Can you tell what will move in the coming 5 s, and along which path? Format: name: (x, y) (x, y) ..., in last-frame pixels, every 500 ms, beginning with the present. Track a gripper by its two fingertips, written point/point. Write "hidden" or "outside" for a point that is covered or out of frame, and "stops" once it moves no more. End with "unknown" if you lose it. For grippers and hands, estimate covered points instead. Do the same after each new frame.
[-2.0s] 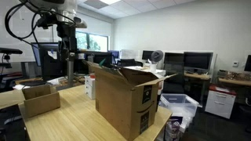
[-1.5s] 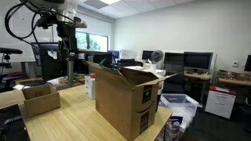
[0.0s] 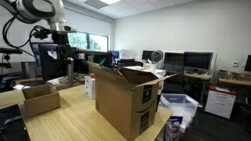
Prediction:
gripper: (69, 64)/(63, 64) (70, 72)/(65, 71) (71, 72)/(65, 71) (68, 74)/(62, 72) (67, 77)/(61, 75) (68, 79)/(62, 77) (68, 79)/(62, 77) (68, 79)/(62, 77) (70, 83)/(66, 81) (77, 86)/(74, 83) (82, 88)/(79, 86)

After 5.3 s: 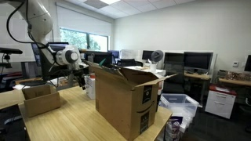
gripper: (84, 89)/(81, 87) (85, 92)/(82, 89) (85, 94)/(83, 91) (86, 94)/(84, 91) (86, 94)/(84, 91) (86, 95)/(84, 92) (87, 95)/(85, 91) (87, 95)/(85, 92) (87, 95)/(86, 94) stops

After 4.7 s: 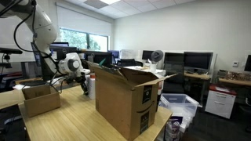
red tape roll: (94, 76) (93, 76) (91, 77) (90, 77) (89, 77) (89, 77) (89, 77) (89, 77) (89, 77) (90, 77) (92, 76)
translucent white drawer: (93, 92) (92, 93) (89, 94) (87, 95) (85, 96) (84, 97) (84, 97) (84, 97) (85, 97) (87, 96) (89, 95)
gripper: (87, 95)/(86, 94) (86, 95)/(85, 95) (82, 97)/(81, 96) (78, 98)/(77, 97) (76, 98)/(76, 98) (74, 99)/(73, 98) (76, 96)/(73, 95) (77, 94)/(74, 93) (77, 95)/(75, 94) (78, 95)/(78, 94) (81, 94)/(81, 93)

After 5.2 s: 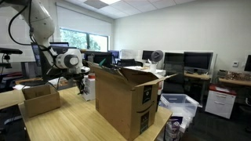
gripper: (82, 93)/(82, 93) (85, 93)/(84, 93) (85, 93)/(84, 92) (87, 88)/(84, 86) (88, 83)/(84, 82) (88, 84)/(85, 83) (87, 84)/(86, 83) (85, 84)/(84, 84) (84, 84)/(83, 84) (82, 85)/(81, 85) (77, 87)/(77, 86)

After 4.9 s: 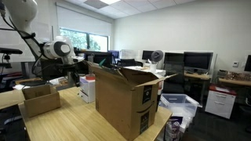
translucent white drawer: (87, 84) (82, 85) (80, 85) (79, 85) stops
gripper: (78, 87)/(77, 86) (71, 88)/(71, 87) (69, 88)/(69, 88) (68, 89)/(66, 87) (69, 84)/(66, 81) (73, 79)/(70, 76) (80, 76)/(76, 74) (86, 75)/(81, 73) (90, 74)/(84, 73) (92, 75)/(87, 74) (92, 77)/(89, 76)

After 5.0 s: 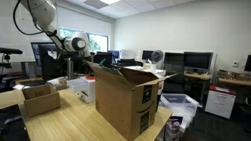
red tape roll: (91, 78) (91, 77) (91, 76) (90, 75) (86, 75) (81, 78) (79, 79) (77, 80) (75, 81) stops
gripper: (92, 77)/(89, 76) (91, 76)/(90, 76) (90, 76)/(90, 76) (89, 75)/(88, 75) (85, 75)/(84, 75) (79, 79)/(79, 78) (77, 79)/(76, 79) (74, 81)/(74, 80) stops

